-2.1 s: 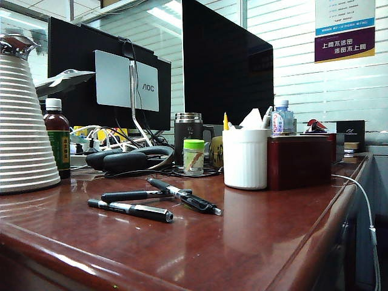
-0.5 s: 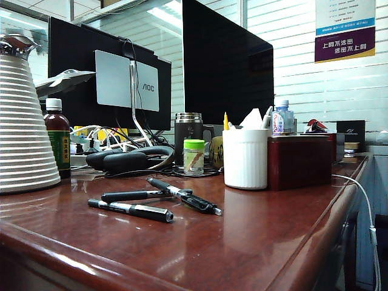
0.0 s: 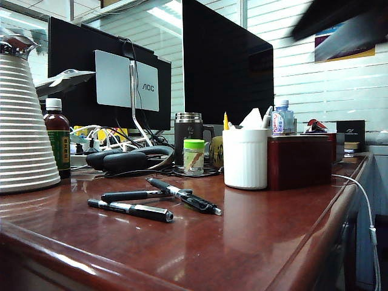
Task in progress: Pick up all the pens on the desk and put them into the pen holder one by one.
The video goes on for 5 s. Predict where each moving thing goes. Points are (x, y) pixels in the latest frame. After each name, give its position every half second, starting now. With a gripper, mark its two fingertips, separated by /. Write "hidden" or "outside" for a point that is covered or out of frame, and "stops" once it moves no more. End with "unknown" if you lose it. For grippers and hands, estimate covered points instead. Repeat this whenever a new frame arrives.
black retractable pen: (184, 196) (184, 196) (184, 196) (184, 196) (183, 186) (192, 140) (227, 73) (236, 74) (235, 101) (237, 113) (243, 137)
robot's left gripper: outside (38, 118)/(81, 118) (41, 127)/(84, 128) (34, 137)/(76, 140) (30, 142)/(72, 145) (30, 141)/(72, 145) (51, 113)/(94, 111) (53, 125)/(96, 127) (55, 150)/(98, 155) stops
robot's right gripper: (290, 37)/(318, 54) (194, 118)/(224, 127) (155, 151)/(188, 156) (151, 199)/(184, 194) (163, 205)/(171, 204) (154, 119)/(159, 120) (228, 6)/(232, 8) (224, 74)/(227, 76) (225, 102)/(229, 103) (222, 103)/(232, 105) (220, 101)/(234, 104)

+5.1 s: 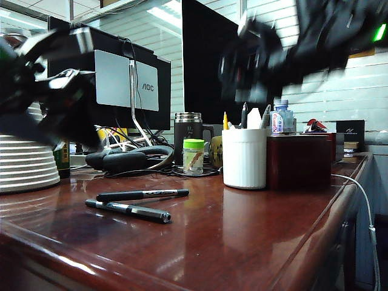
black capped pen: (143, 195) (143, 195) (143, 195) (143, 195) (147, 183) (158, 149) (202, 60) (223, 79) (249, 94) (246, 114) (242, 107)
robot's left gripper: (57, 147)/(100, 152) (101, 136)/(137, 134) (116, 189)/(153, 191) (127, 192)/(165, 194) (137, 201)/(154, 203) (178, 164)/(180, 163) (211, 26)/(214, 24) (230, 76)/(232, 73) (254, 83)/(256, 81) (254, 111)/(257, 109) (246, 109)/(264, 96)
robot's right gripper: (221, 94)/(234, 98) outside (251, 5)/(269, 11) (251, 4)/(269, 11) (252, 9)/(269, 16) (256, 2)/(273, 9) outside outside outside outside outside

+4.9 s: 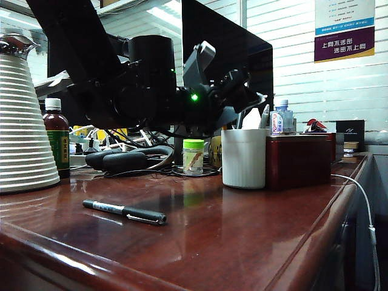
black capped pen: (242, 107) (241, 107) (246, 104) (250, 108) (250, 117) (252, 133) (251, 140) stops
robot's left gripper: (247, 110)/(264, 98) (247, 106)/(267, 97) (253, 107)/(273, 100) (251, 117)/(279, 112) (257, 103)/(270, 100) (258, 105)/(268, 103) (254, 101)/(273, 97) (220, 54)/(244, 39) (102, 142)/(91, 152) (116, 174)/(104, 188) (127, 192)/(117, 207)

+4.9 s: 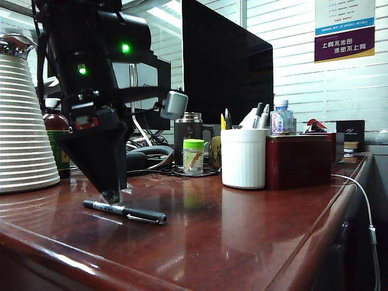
black capped pen: (125, 212) (123, 212) (122, 213) (148, 161) (196, 98) (241, 80) (242, 103) (240, 144) stops
robot's left gripper: (127, 190)/(117, 205) (125, 206)/(125, 206) (121, 206)/(116, 217) (127, 214)/(127, 215) (221, 65)/(223, 64) (242, 79)/(244, 78) (246, 97)/(248, 96) (246, 106)/(258, 97) (243, 37)/(255, 22) outside outside
robot's right gripper: outside outside outside outside outside outside (346, 3)/(365, 5) outside/(354, 3) (332, 10)/(347, 17) outside outside

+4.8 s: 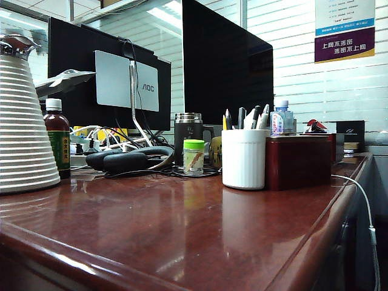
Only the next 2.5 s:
robot's left gripper: outside outside (10, 81)/(11, 81) (10, 127)/(11, 127) outside outside

